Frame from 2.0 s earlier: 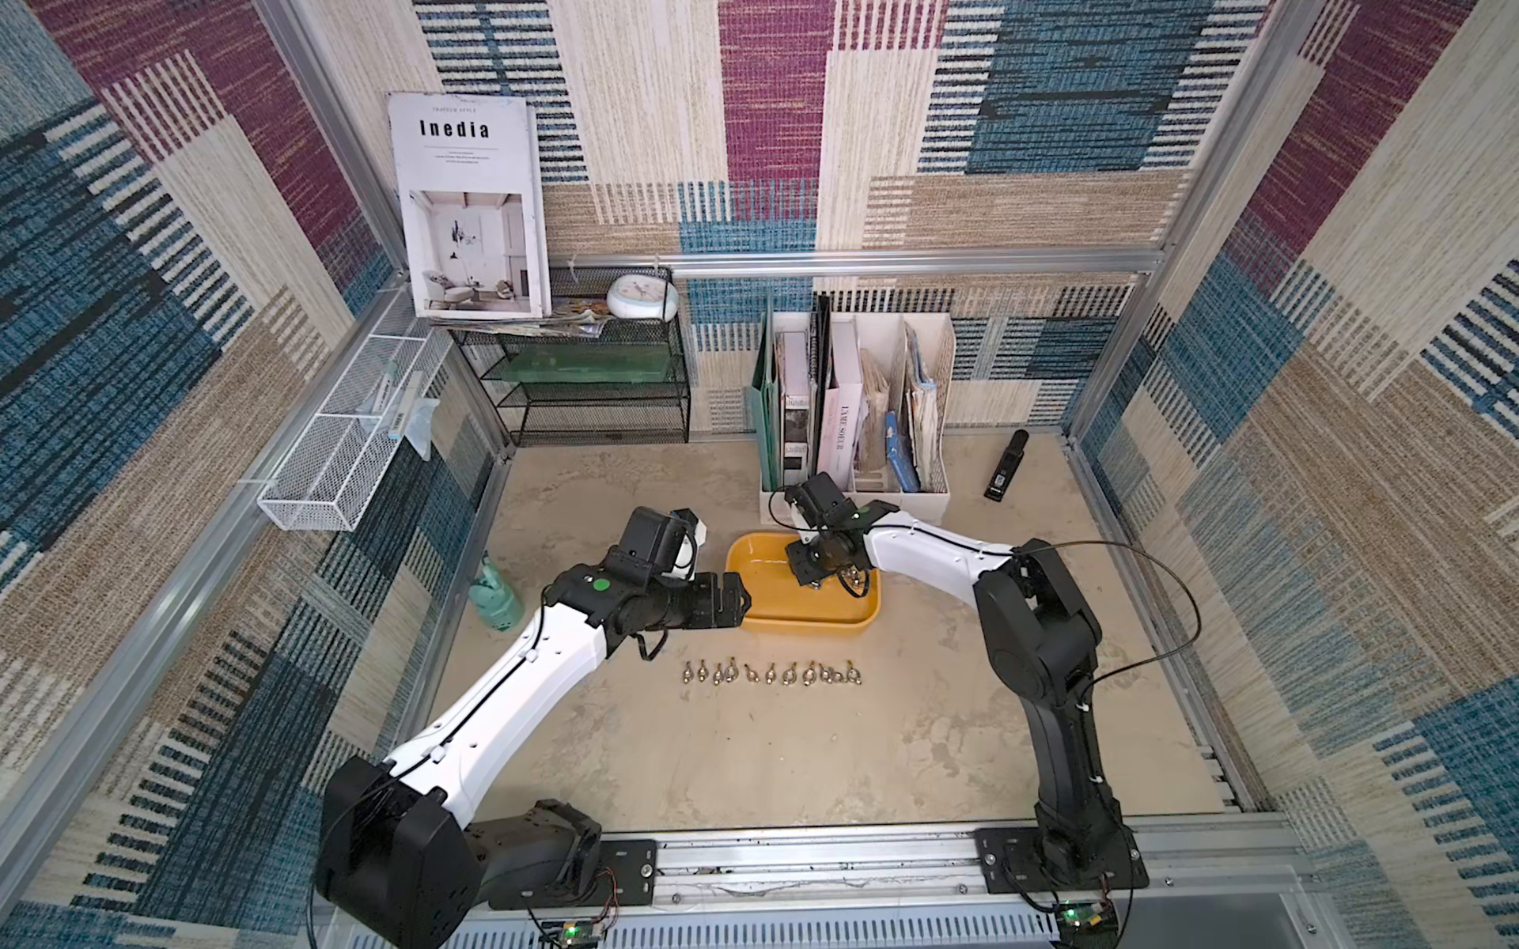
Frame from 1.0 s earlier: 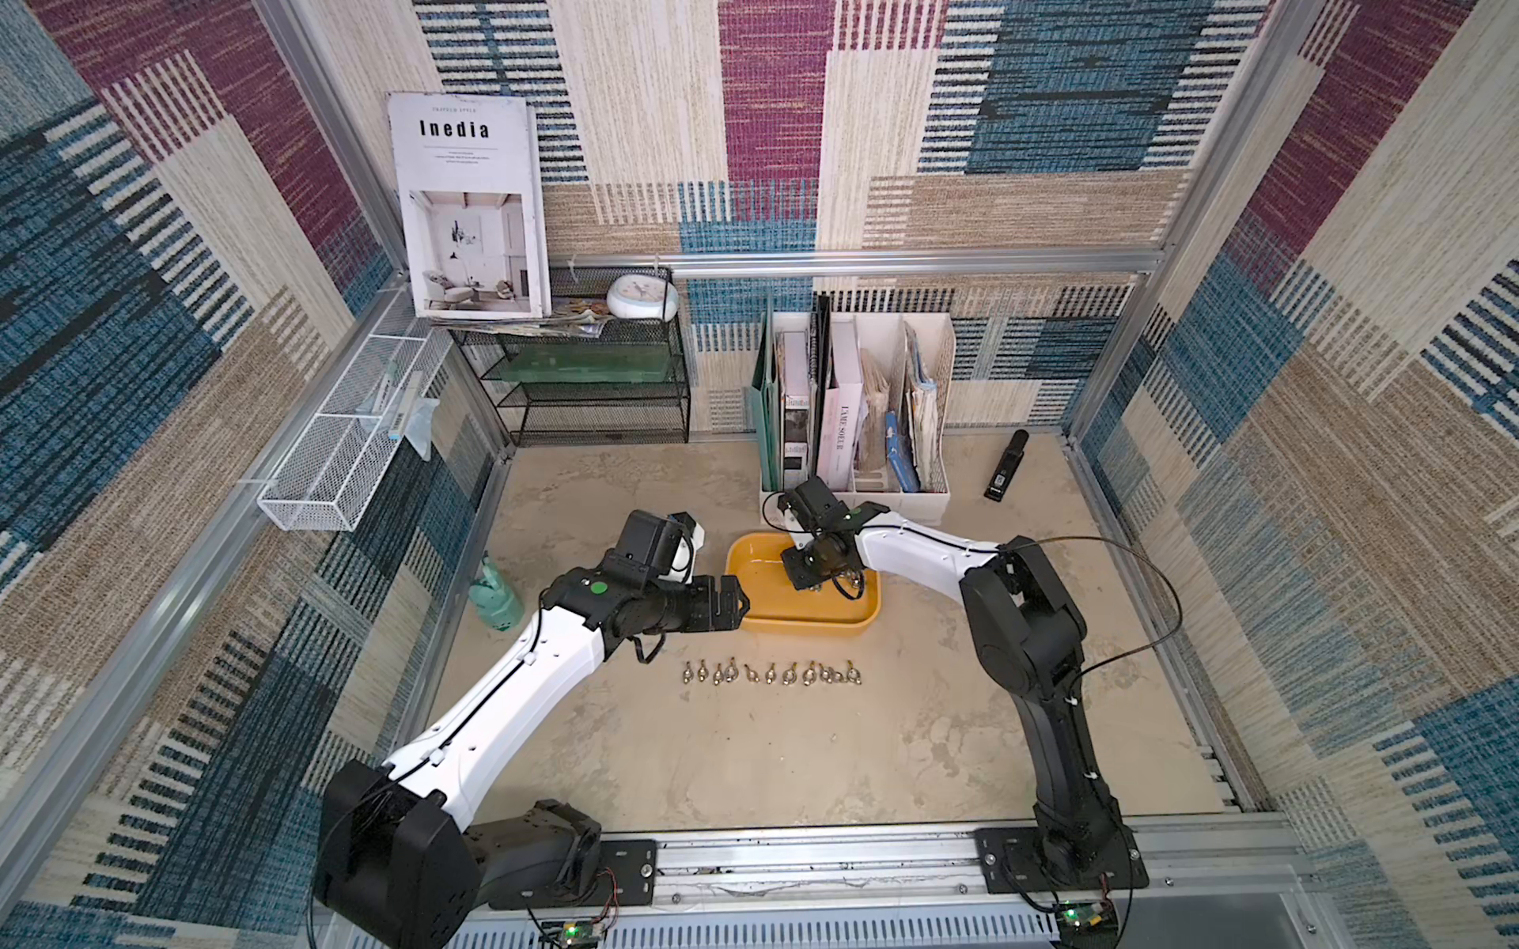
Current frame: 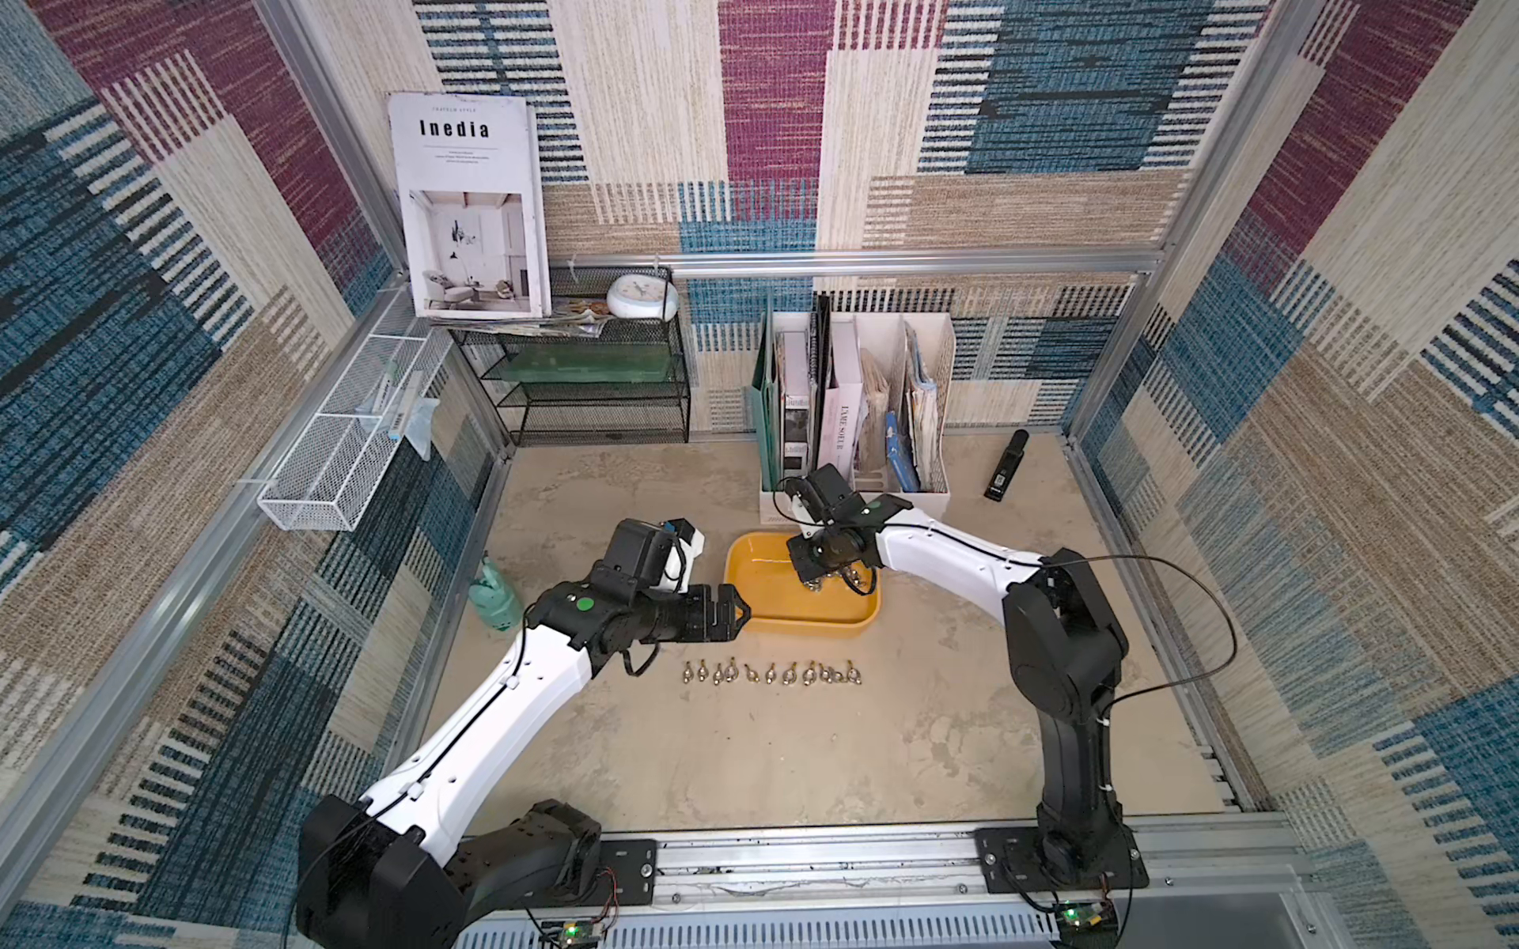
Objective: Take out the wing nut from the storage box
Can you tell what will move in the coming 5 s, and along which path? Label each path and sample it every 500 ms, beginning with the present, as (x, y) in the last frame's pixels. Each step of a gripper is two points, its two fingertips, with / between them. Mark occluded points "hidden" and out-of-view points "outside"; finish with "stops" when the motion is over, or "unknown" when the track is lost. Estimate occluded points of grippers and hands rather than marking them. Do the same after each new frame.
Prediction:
robot's left gripper: (692, 616)/(749, 613) (718, 629)/(771, 631) (738, 635)/(790, 641) (737, 634)/(791, 640) (735, 635)/(790, 641) (737, 627)/(792, 633) (728, 613)/(785, 617) (718, 606)/(774, 607) stops
robot's right gripper: (801, 561)/(804, 559) (843, 601)/(846, 600) (884, 664)/(888, 664) (874, 680)/(878, 679) (865, 681)/(882, 677) (848, 626)/(882, 619) (820, 589)/(850, 581) (803, 592)/(831, 582) stops

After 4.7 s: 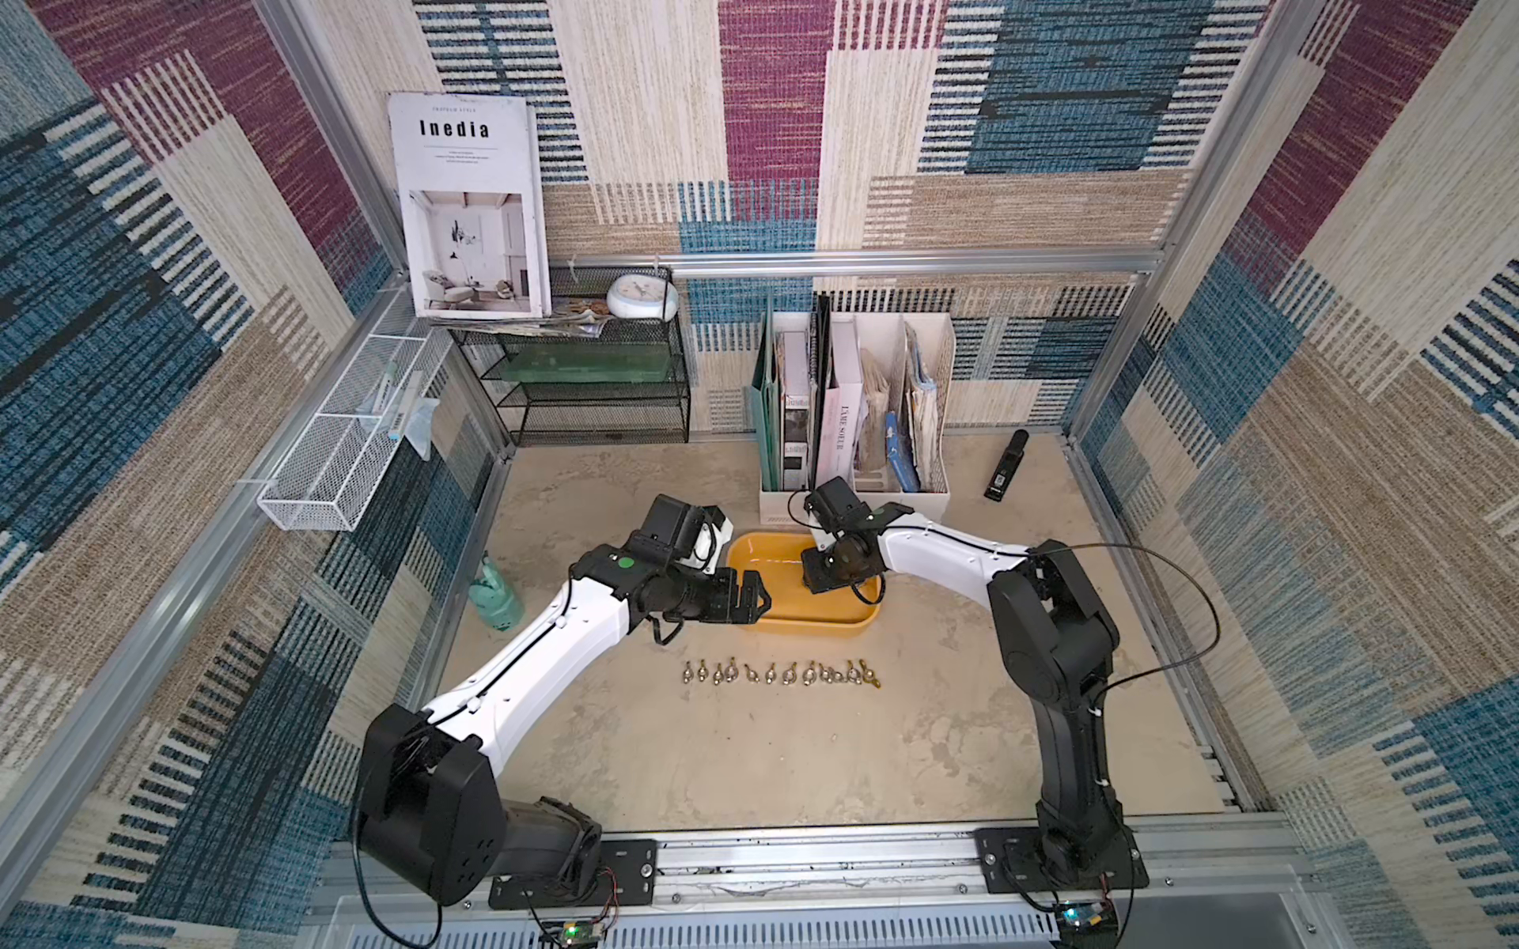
robot's left gripper: (713, 604)/(769, 604) (714, 607)/(769, 606) (714, 607)/(769, 607) (713, 608)/(769, 608) (714, 609)/(769, 609) (716, 611)/(770, 611) (723, 614)/(777, 613) (752, 630)/(805, 636) (760, 642)/(815, 652) stops
robot's right gripper: (806, 581)/(829, 576) (793, 591)/(816, 585) (793, 589)/(813, 584) (804, 591)/(824, 586) (816, 593)/(826, 591) (821, 588)/(824, 587) (842, 588)/(844, 587) (879, 633)/(882, 632) (898, 681)/(901, 680) (890, 687)/(893, 686) (877, 652)/(897, 648)

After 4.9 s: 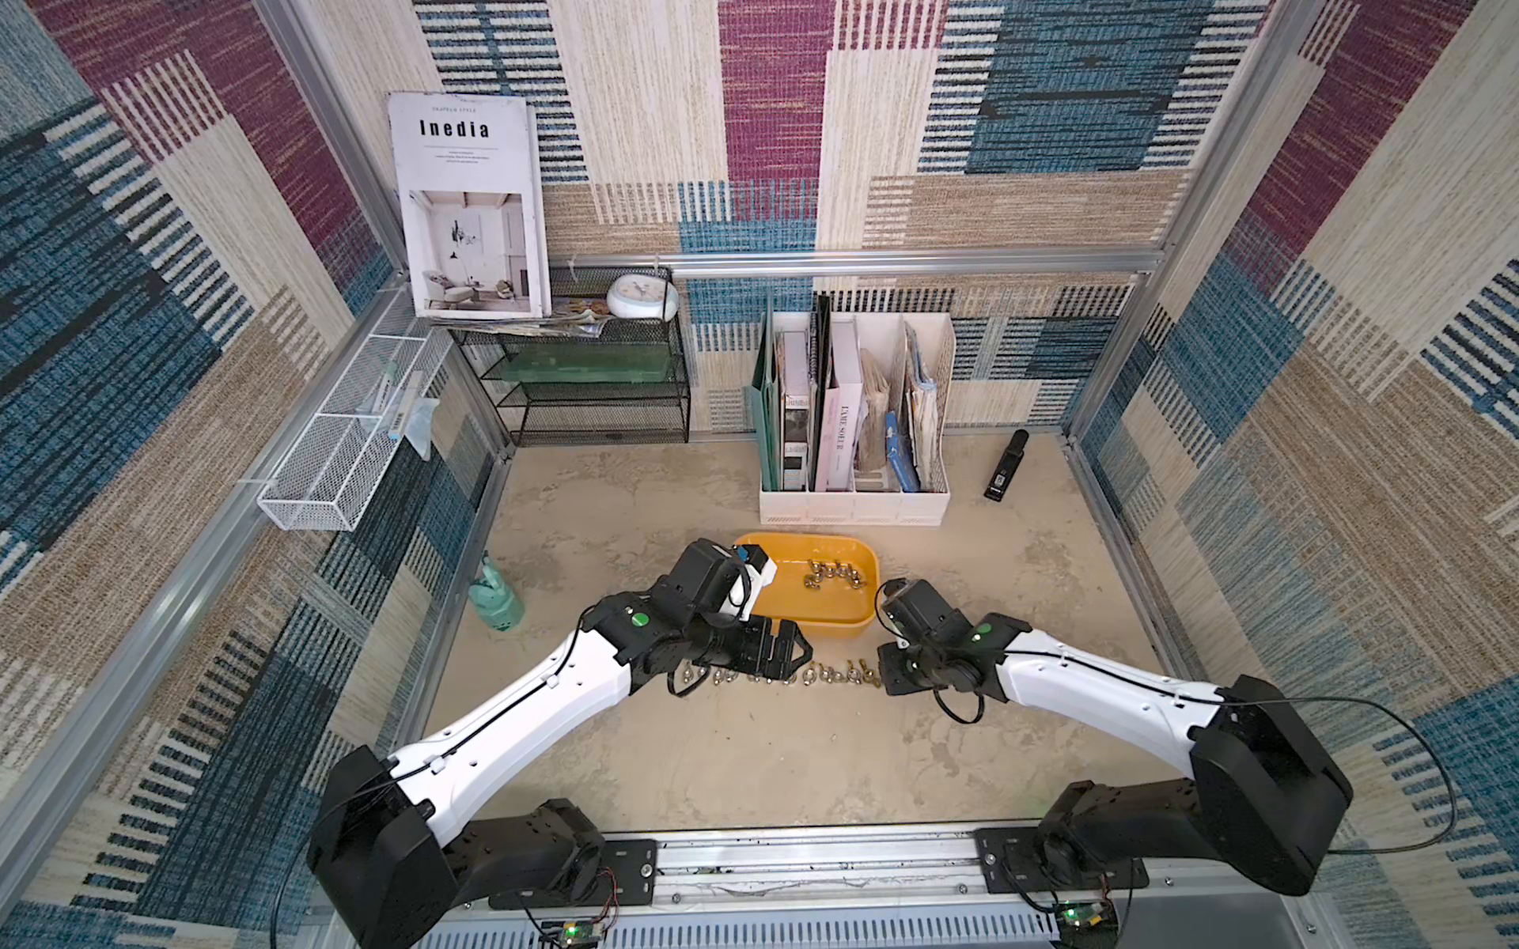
robot's left gripper: (755, 645)/(810, 655) (735, 627)/(794, 634) (721, 612)/(779, 614) (719, 606)/(777, 606) (718, 605)/(775, 605) (717, 608)/(774, 607) (718, 610)/(774, 609) (730, 613)/(784, 613) (770, 627)/(823, 635) stops
robot's right gripper: (882, 671)/(899, 668) (845, 601)/(877, 592) (826, 580)/(848, 572) (823, 576)/(845, 568) (820, 583)/(838, 576) (826, 580)/(831, 578) (832, 576)/(835, 575) (864, 595)/(867, 594) (906, 656)/(909, 655) (910, 687)/(914, 686) (898, 676)/(916, 675)

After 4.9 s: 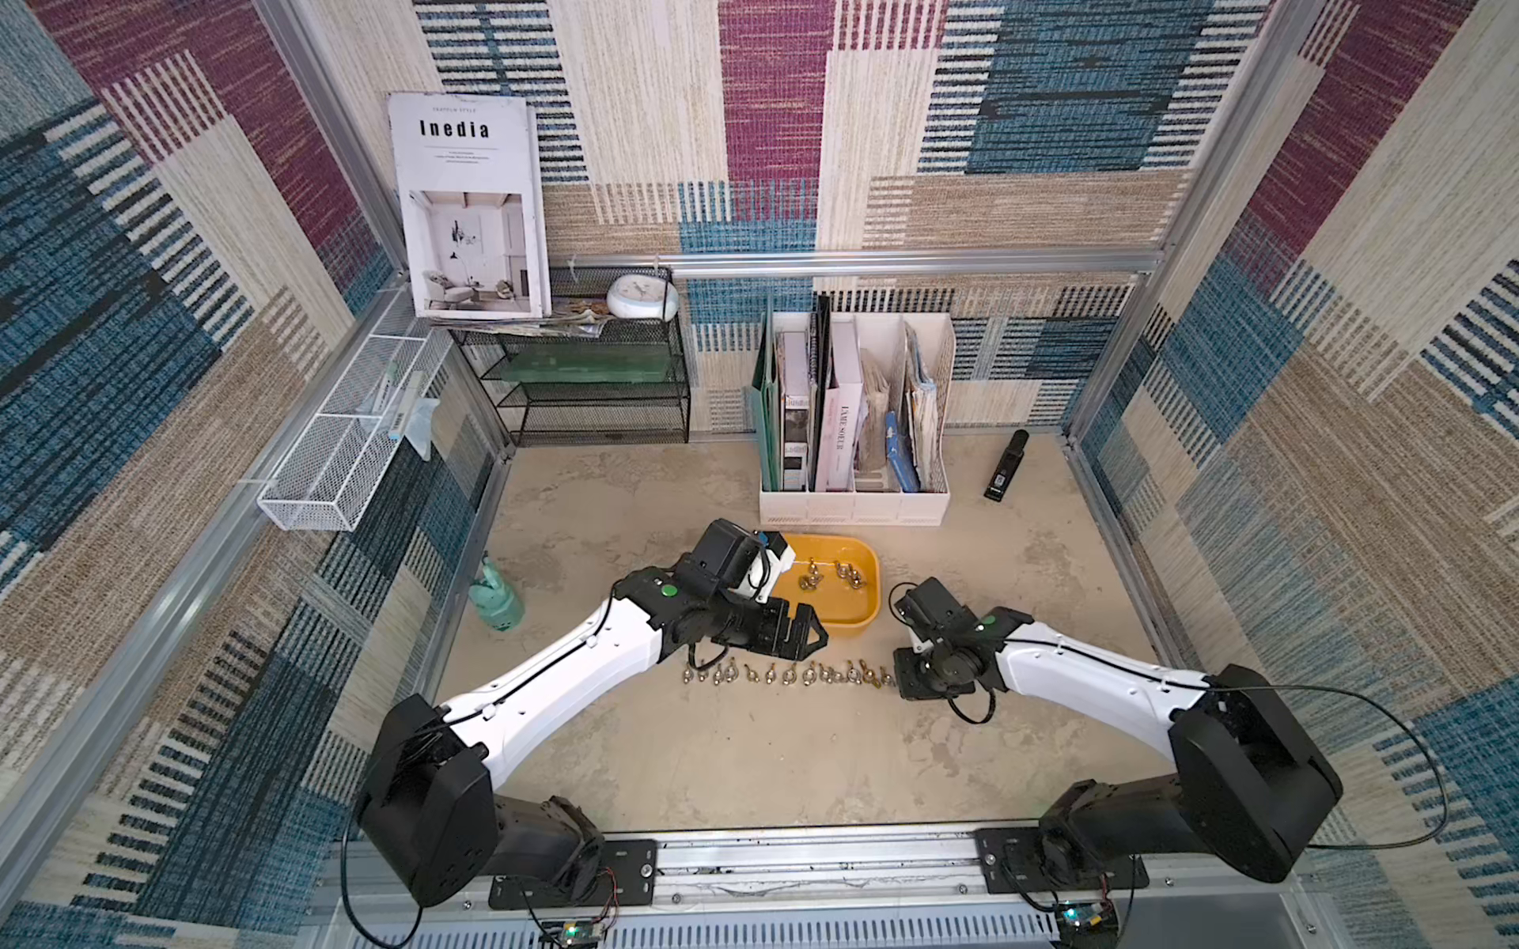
robot's left gripper: (772, 632)/(826, 641) (755, 616)/(811, 623) (725, 605)/(783, 606) (713, 604)/(770, 601) (711, 609)/(767, 606) (709, 611)/(766, 608) (708, 612)/(765, 609) (712, 615)/(768, 612) (735, 621)/(788, 621) (751, 635)/(804, 640) (750, 634)/(804, 639)
robot's right gripper: (901, 684)/(917, 683) (867, 604)/(891, 601) (820, 581)/(839, 573) (806, 581)/(827, 571) (802, 588)/(819, 579) (809, 586)/(819, 581) (813, 582)/(814, 581) (827, 585)/(829, 584) (863, 640)/(866, 639) (898, 702)/(901, 702) (912, 725)/(915, 724)

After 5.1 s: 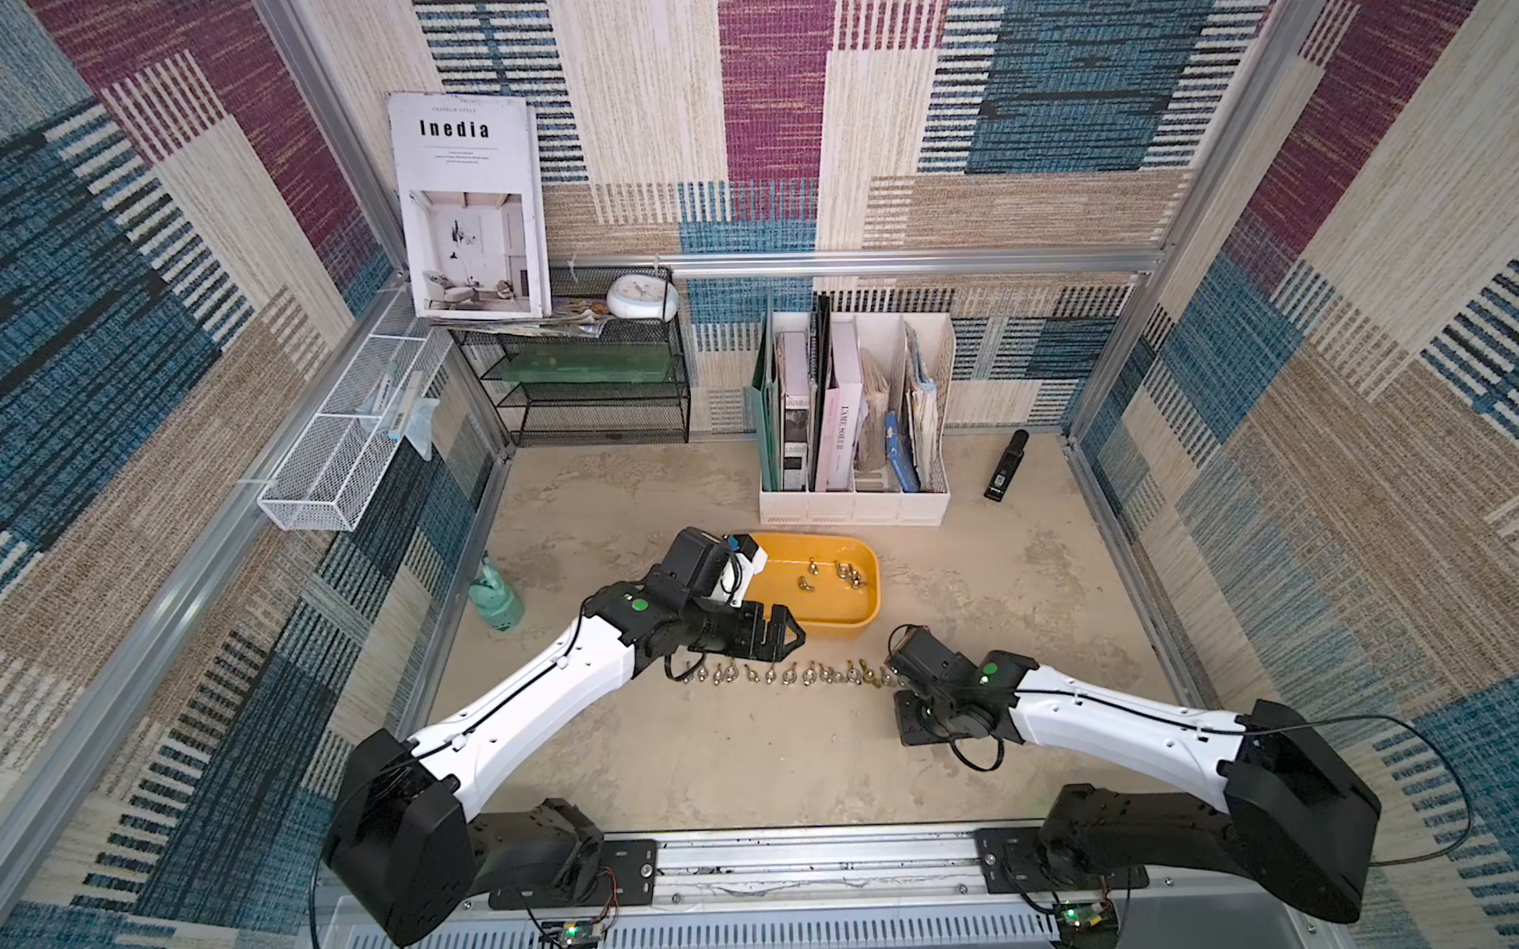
robot's left gripper: (750, 634)/(803, 639) (750, 632)/(804, 637) (745, 622)/(800, 627) (710, 608)/(768, 605) (702, 602)/(759, 598) (714, 601)/(769, 598) (714, 601)/(769, 598) (716, 607)/(770, 604) (742, 624)/(793, 626) (752, 656)/(803, 663) (744, 664)/(797, 670)
robot's right gripper: (911, 722)/(914, 722) (899, 712)/(918, 710) (866, 649)/(898, 645) (818, 590)/(850, 581) (812, 574)/(829, 569) (812, 570)/(823, 566) (816, 572)/(818, 572) (828, 568)/(831, 567) (867, 617)/(870, 616) (888, 677)/(891, 676) (896, 710)/(899, 710)

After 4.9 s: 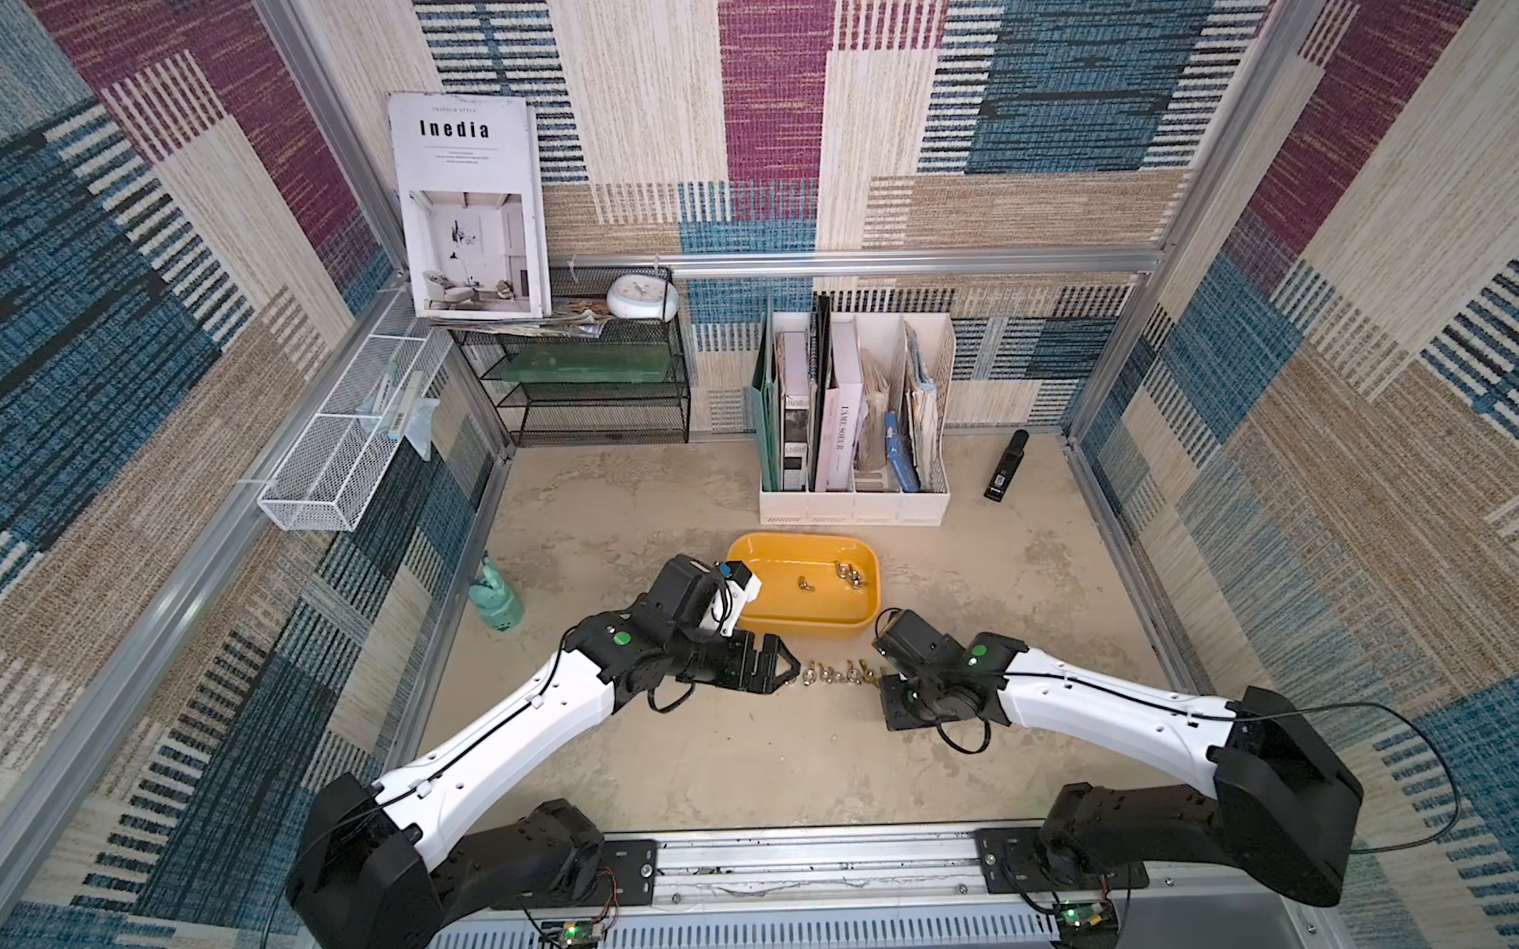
robot's left gripper: (745, 663)/(798, 670) (741, 665)/(795, 671) (741, 664)/(795, 671) (738, 652)/(794, 658) (731, 640)/(788, 646) (724, 630)/(780, 632) (722, 624)/(778, 625) (721, 623)/(777, 624) (722, 626)/(777, 627) (727, 637)/(779, 639) (744, 657)/(795, 665)
robot's right gripper: (895, 708)/(898, 707) (891, 714)/(894, 714) (878, 703)/(896, 701) (860, 620)/(885, 615) (840, 578)/(861, 572) (836, 570)/(855, 564) (831, 565)/(845, 559) (832, 565)/(838, 562) (832, 553)/(835, 552) (847, 585)/(850, 584) (872, 668)/(876, 667)

